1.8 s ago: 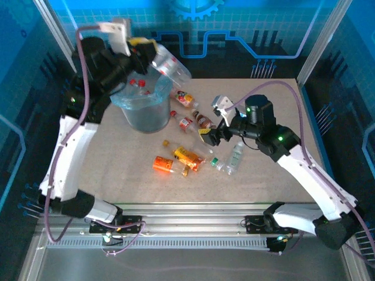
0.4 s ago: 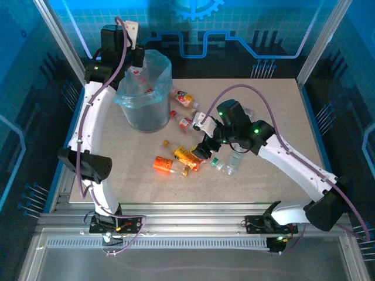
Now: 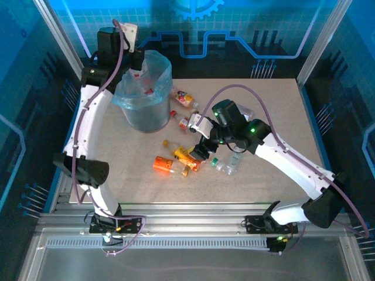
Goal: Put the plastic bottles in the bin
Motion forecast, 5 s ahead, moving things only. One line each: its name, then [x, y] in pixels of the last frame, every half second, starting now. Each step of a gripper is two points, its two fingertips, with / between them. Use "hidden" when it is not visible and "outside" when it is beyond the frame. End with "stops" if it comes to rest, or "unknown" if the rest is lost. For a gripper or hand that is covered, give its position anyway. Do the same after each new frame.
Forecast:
clear bottle with white cap: [137, 74] [135, 89] [137, 97] [137, 99] [138, 100] stops
orange-label bottle: [170, 166] [170, 166] [170, 166] [170, 166] [170, 166] [170, 166] [170, 166] [170, 166] [170, 166] [169, 167] [163, 172]
robot's left gripper: [132, 49]/[139, 51] [131, 68]/[138, 70] [139, 80]/[145, 82] [136, 89]/[142, 90] [134, 90]/[145, 91] [126, 70]/[136, 71] [138, 97]/[145, 98] [177, 132]/[185, 138] [169, 111]/[182, 117] [157, 107]/[173, 113] [150, 107]/[167, 112]
robot's right gripper: [190, 150]/[197, 131] [190, 153]/[197, 133] [190, 157]/[196, 137] [189, 157]/[196, 138] [188, 157]/[194, 137] [190, 152]/[197, 133] [208, 138]/[223, 126] [214, 132]/[230, 126] [187, 132]/[200, 124] [186, 136]/[197, 128] [189, 134]/[196, 128]

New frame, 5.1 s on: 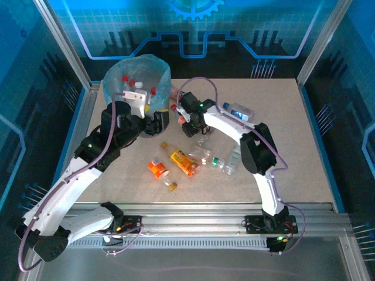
cola bottle with red cap: [186, 123] [204, 119] [211, 119] [218, 119] [222, 120] [218, 123] [210, 120] [179, 90] [160, 92] [141, 94] [132, 97]
orange-label bottle: [162, 173] [158, 175] [162, 173] [166, 169] [170, 167] [168, 168] [166, 171] stops
robot's left gripper: [149, 106]/[167, 111] [154, 95]/[171, 98] [200, 96]/[209, 98] [206, 91]/[214, 94] [207, 91]/[214, 93] [210, 93]/[214, 94] [210, 95]/[212, 96] [153, 50]/[159, 49] [118, 33]/[125, 32] [131, 69]/[138, 69] [136, 83]/[142, 83]
robot's right gripper: [189, 132]/[197, 126] [206, 129]/[215, 123] [224, 137]/[231, 129] [227, 131]/[235, 124] [221, 135]/[227, 128] [218, 137]/[224, 131] [213, 140]/[221, 131] [214, 133]/[228, 122] [209, 129]/[223, 118] [208, 132]/[221, 123] [206, 134]/[218, 126]

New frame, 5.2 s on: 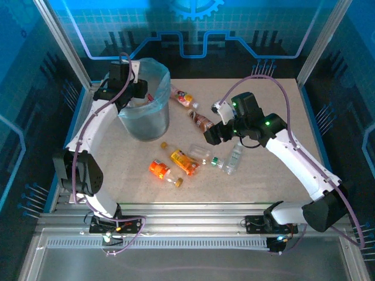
robot's left gripper: [137, 85]/[143, 85] [136, 85]/[142, 85] [130, 57]/[135, 57] [150, 77]/[151, 77] [151, 93]/[151, 93] [145, 76]/[151, 76] [143, 73]/[151, 74] [162, 104]/[170, 106] stops
robot's right gripper: [206, 135]/[218, 126] [206, 135]/[218, 127] [206, 135]/[218, 127] [205, 136]/[217, 128] [205, 137]/[217, 129] [204, 135]/[216, 128] [204, 132]/[218, 125] [187, 108]/[200, 101] [184, 110]/[198, 103] [187, 113]/[196, 108] [189, 110]/[197, 107]

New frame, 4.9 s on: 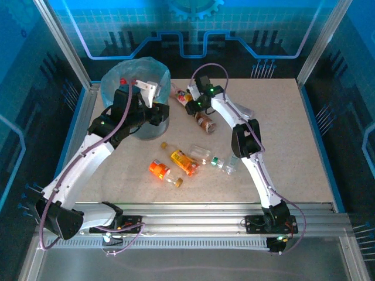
pink fruit-label bottle: [182, 97] [182, 97] [182, 97] [182, 88] [193, 79] [208, 86] [208, 88] [206, 91] [203, 94] [199, 95] [191, 95]
robot's left gripper: [160, 105]/[168, 107] [160, 105]/[168, 107] [160, 105]/[169, 107] [160, 104]/[169, 107] [159, 94]/[170, 95] [171, 82]/[181, 79] [183, 77]/[190, 72] [187, 80]/[194, 74] [187, 79]/[193, 75] [187, 79]/[194, 75] [185, 81]/[191, 77]
robot's right gripper: [188, 111]/[197, 107] [187, 111]/[196, 107] [188, 109]/[194, 107] [189, 101]/[193, 100] [206, 97]/[210, 96] [223, 115]/[227, 112] [219, 121]/[223, 118] [218, 122]/[221, 120] [214, 127]/[217, 124] [211, 127]/[213, 124] [208, 128]/[212, 124]

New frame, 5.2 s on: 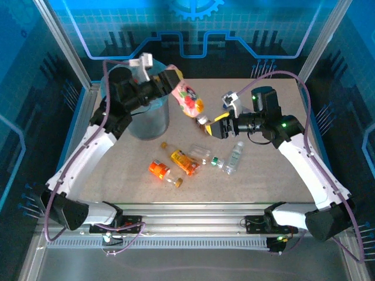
pink fruit-label bottle: [186, 94] [130, 56] [129, 85] [128, 95] [129, 97] [131, 104] [131, 105] [131, 105] [131, 105] hidden [131, 105]
robot's left gripper: [172, 77]/[180, 73] [111, 38]/[127, 37] [118, 66]/[133, 68] [117, 75]/[134, 77] [115, 70]/[130, 72] [131, 90]/[135, 90] [133, 94]/[137, 94] [130, 92]/[134, 92] [115, 66]/[127, 67] [133, 110]/[147, 115] [133, 117]/[147, 122]
robot's right gripper: [208, 128]/[215, 121] [209, 124]/[218, 118] [210, 126]/[220, 121] [210, 127]/[220, 121] [209, 127]/[219, 122] [208, 128]/[218, 124] [208, 131]/[218, 127] [208, 131]/[218, 127] [205, 133]/[216, 128] [185, 159]/[194, 151] [179, 166]/[189, 158]

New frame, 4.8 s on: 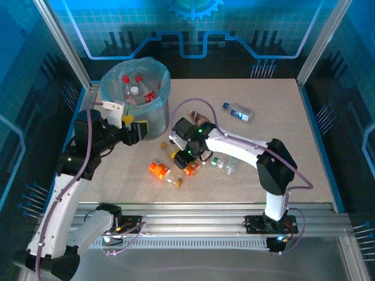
yellow-label bottle: [180, 159] [179, 157] [178, 155] [191, 144] [203, 132] [202, 132] [200, 135] [199, 133] [173, 104] [141, 71] [147, 79]
robot's left gripper: [133, 117]/[147, 122] [131, 115]/[146, 121] [130, 113]/[144, 118] [134, 102]/[148, 105] [171, 104]/[181, 106] [185, 109]/[192, 110] [187, 108]/[191, 109] [190, 107]/[193, 108] [165, 75]/[170, 76] [121, 41]/[129, 42] [135, 45]/[141, 46]
robot's right gripper: [180, 164]/[189, 156] [179, 170]/[188, 161] [181, 167]/[188, 160] [197, 156]/[203, 150] [205, 143]/[211, 138] [202, 146]/[208, 140] [202, 147]/[207, 140] [202, 147]/[208, 140] [200, 144]/[212, 131] [193, 138]/[205, 125] [190, 141]/[202, 127]

